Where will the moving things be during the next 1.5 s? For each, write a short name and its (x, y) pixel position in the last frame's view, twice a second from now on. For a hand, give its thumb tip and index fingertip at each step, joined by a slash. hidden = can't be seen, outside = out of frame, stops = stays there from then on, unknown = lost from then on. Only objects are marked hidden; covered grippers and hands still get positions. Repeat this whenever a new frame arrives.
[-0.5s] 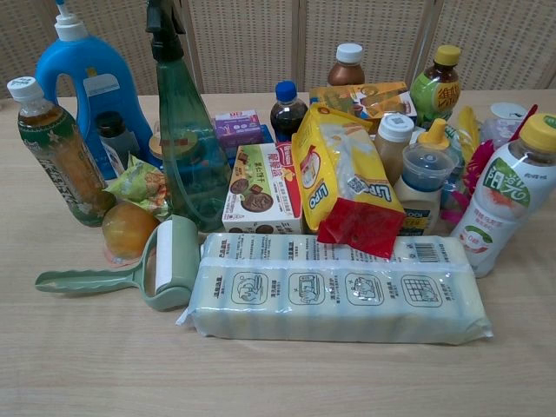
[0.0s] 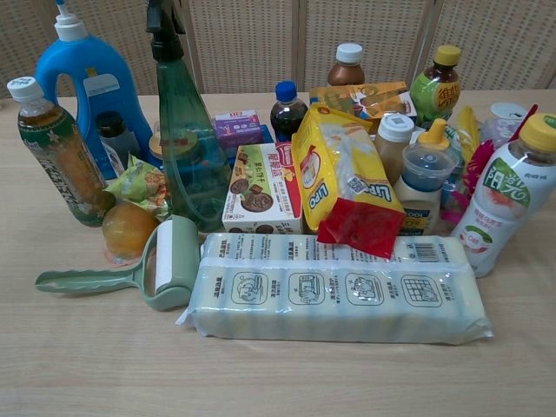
five-fingered robot hand: outside outside (6, 165)/(16, 114) (66, 155)/(50, 120)

